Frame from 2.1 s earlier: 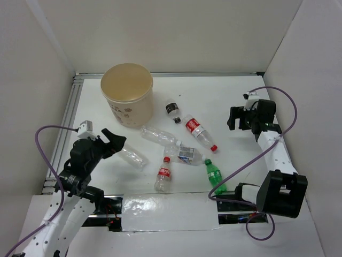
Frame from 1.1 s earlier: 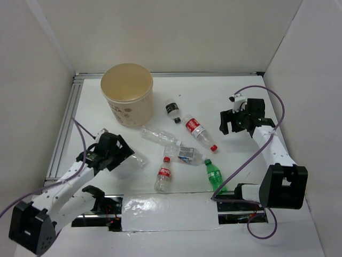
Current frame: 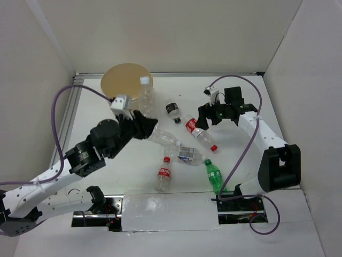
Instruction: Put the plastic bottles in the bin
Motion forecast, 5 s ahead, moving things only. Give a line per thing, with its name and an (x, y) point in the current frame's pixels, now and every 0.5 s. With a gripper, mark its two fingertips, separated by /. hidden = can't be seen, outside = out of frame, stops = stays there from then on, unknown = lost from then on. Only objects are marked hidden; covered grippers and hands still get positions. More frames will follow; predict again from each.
large red-label bottle: (199, 133) (199, 133) (200, 132) (187, 94) (154, 60) (124, 73) (118, 94) stops
small Coca-Cola bottle: (164, 175) (164, 175) (164, 175) (164, 175) (164, 174) (165, 172) (165, 159) (140, 93) (117, 70) hidden (136, 94)
clear bottle with blue and white label: (184, 155) (184, 155) (184, 155) (184, 155) (184, 155) (184, 155) (184, 155) (184, 155) (184, 155) (184, 155) (175, 132)
robot's left gripper: (148, 117)/(157, 119) (114, 75)/(124, 72) (123, 80)/(143, 80) (158, 151)/(172, 162) (154, 169)/(169, 178) (157, 173)/(167, 178) (162, 163)/(170, 169) (131, 92)/(142, 92) (109, 81)/(125, 76) (118, 89)/(138, 90) (137, 148)/(150, 152)
robot's right gripper: (196, 125)/(207, 118) (192, 128)/(204, 121) (191, 133)/(201, 129) (188, 97)/(194, 93) (142, 54)/(147, 47) (113, 73)/(118, 63) (157, 57)/(168, 46) (193, 139)/(197, 126) (188, 156)/(191, 142) (183, 161)/(187, 147) (190, 142)/(192, 132)

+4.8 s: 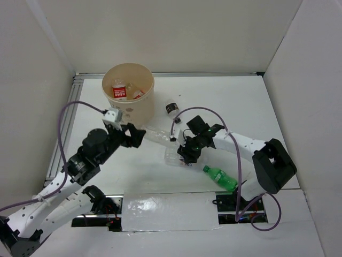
clear bottle with blue and white label: (184, 158) (161, 88) (141, 81) (135, 88) (137, 89) (137, 89) hidden (137, 89) stops
clear bottle with white cap: (160, 137) (160, 137) (160, 137) (163, 136) (165, 138) (164, 129) (141, 85) (129, 85) (127, 96) stops
small black-label bottle: (173, 111) (173, 111) (173, 111) (173, 111) (173, 111) (173, 111) (173, 111) (173, 111) (173, 111) (177, 104) (152, 62)
robot's left gripper: (130, 125)/(145, 130) (142, 157)/(157, 156) (150, 150)/(160, 137) (154, 143)/(161, 128) (162, 142)/(169, 132) (185, 132)/(197, 132) (137, 74)/(151, 71) (112, 73)/(132, 68) (136, 113)/(154, 122) (145, 148)/(161, 157) (150, 163)/(165, 173)
robot's right gripper: (186, 161)/(188, 153) (178, 96)/(182, 84) (124, 78)/(128, 58) (168, 89)/(175, 73) (209, 125)/(218, 112) (213, 138)/(214, 137) (211, 154)/(214, 141) (192, 127)/(200, 118) (166, 104)/(178, 100) (170, 106)/(177, 104) (145, 46)/(152, 37)

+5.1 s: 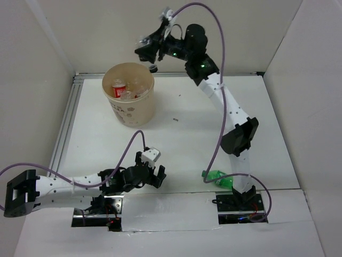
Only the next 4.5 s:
clear bottle with white cap: (127, 97) (123, 97) (122, 97) (122, 97) (122, 97) (122, 97) (122, 97) (122, 97) (120, 97) (119, 97)
small black-label bottle: (147, 54) (133, 92) (134, 96) stops
green bottle: (221, 179) (221, 179) (221, 179) (221, 179) (221, 179) (219, 175) (185, 111) (152, 82) (134, 85) (130, 93)
robot's left gripper: (151, 164)/(166, 174) (162, 160)/(175, 173) (150, 157)/(165, 166) (144, 159)/(160, 168) (142, 160)/(158, 168) (139, 159)/(155, 167) (139, 159)/(155, 166) (140, 158)/(156, 165) (138, 158)/(154, 165) (133, 153)/(151, 157)
robot's right gripper: (135, 51)/(141, 41) (129, 77)/(136, 64) (191, 140)/(194, 128) (206, 171)/(207, 154) (207, 179)/(207, 163) (206, 180)/(206, 172) (172, 110)/(173, 103) (140, 66)/(144, 58) (125, 74)/(135, 58) (193, 87)/(212, 80)

